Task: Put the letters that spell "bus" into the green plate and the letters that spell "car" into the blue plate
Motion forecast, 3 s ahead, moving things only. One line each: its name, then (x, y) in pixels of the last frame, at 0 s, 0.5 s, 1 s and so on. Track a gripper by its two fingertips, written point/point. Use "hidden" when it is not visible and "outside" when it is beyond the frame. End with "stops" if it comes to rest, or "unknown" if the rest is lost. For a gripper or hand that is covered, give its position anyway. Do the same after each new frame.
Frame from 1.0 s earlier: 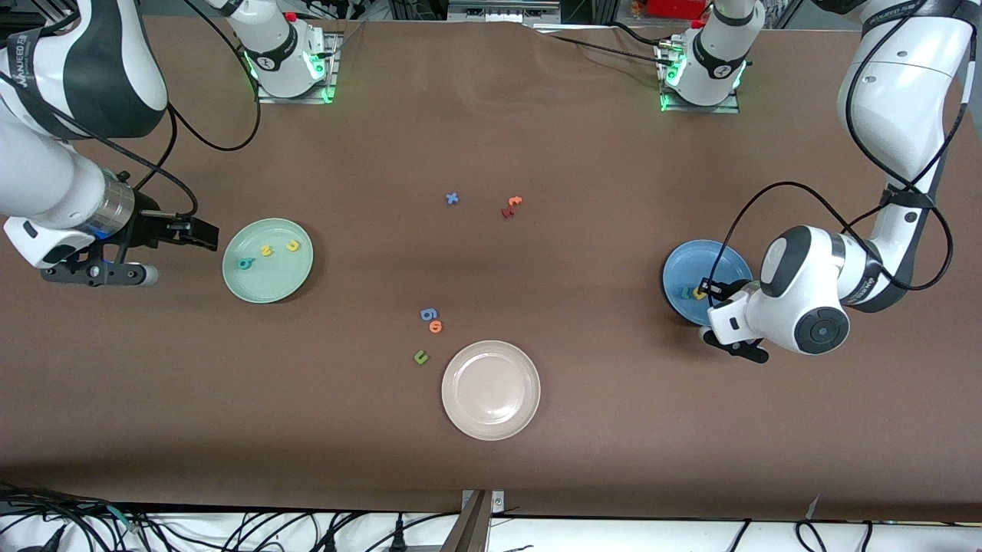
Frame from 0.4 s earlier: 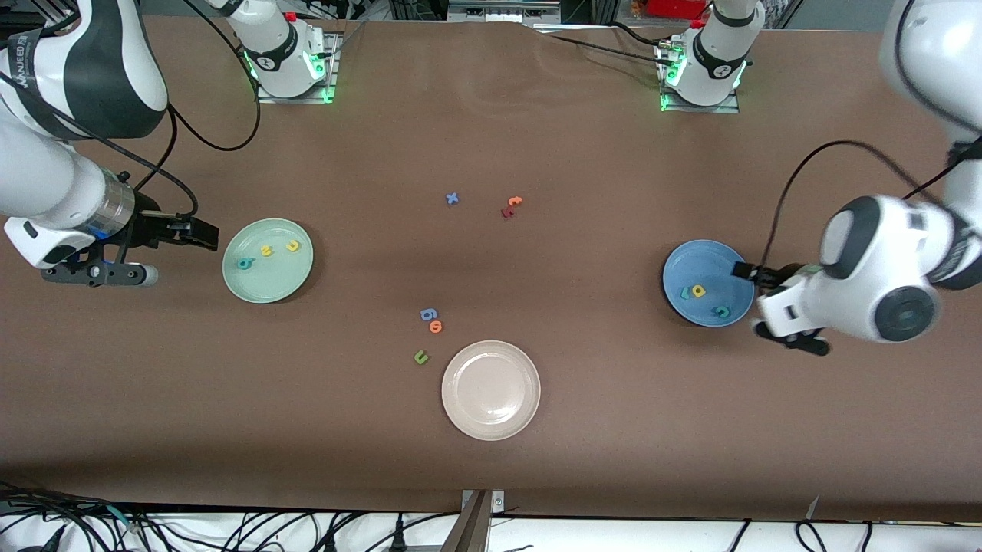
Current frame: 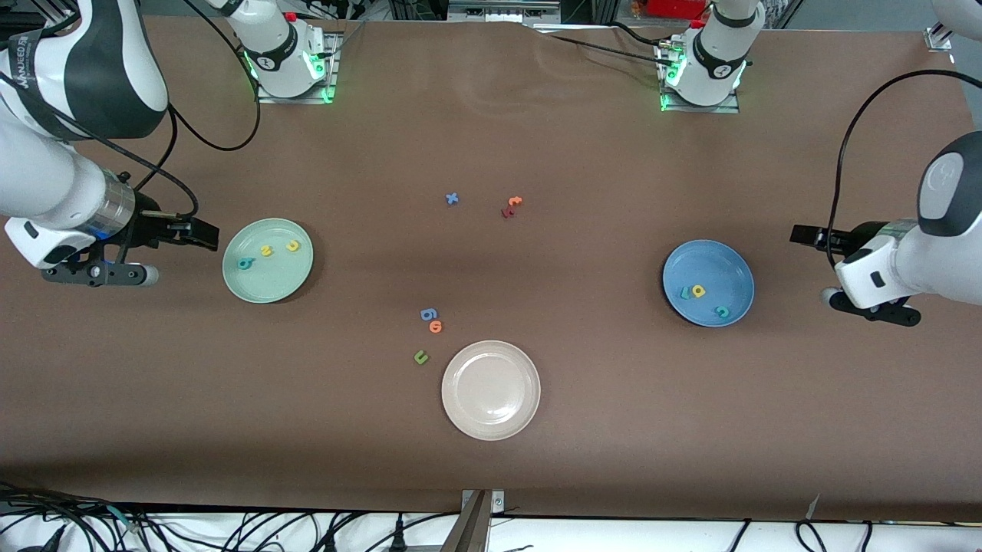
robot's left gripper: (796, 235)/(847, 247) (825, 217)/(885, 224) (835, 200)/(899, 203) stops

